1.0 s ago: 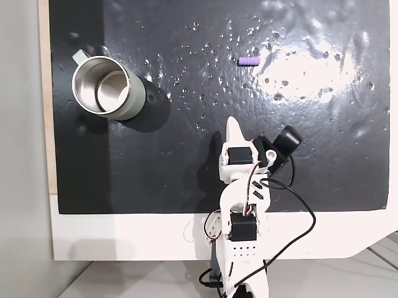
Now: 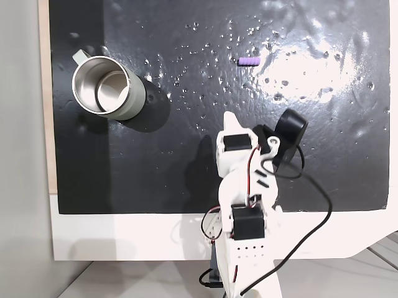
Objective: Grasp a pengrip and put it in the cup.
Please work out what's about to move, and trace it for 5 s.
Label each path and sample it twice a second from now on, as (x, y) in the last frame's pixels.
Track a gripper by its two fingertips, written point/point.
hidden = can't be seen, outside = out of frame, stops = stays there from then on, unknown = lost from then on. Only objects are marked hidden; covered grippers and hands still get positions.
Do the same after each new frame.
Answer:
purple pen grip: (249, 61) hidden hidden (249, 61) (249, 61) (251, 70) (258, 56) hidden hidden hidden hidden
gripper: (231, 110)/(231, 110) (237, 80)/(241, 56) (247, 69)/(254, 44) (255, 61)/(261, 37) (252, 70)/(255, 48) (252, 71)/(253, 70) (263, 53)/(263, 52) (228, 49)/(228, 48) (142, 62)/(141, 61) (104, 62)/(103, 61) (91, 74)/(82, 65)

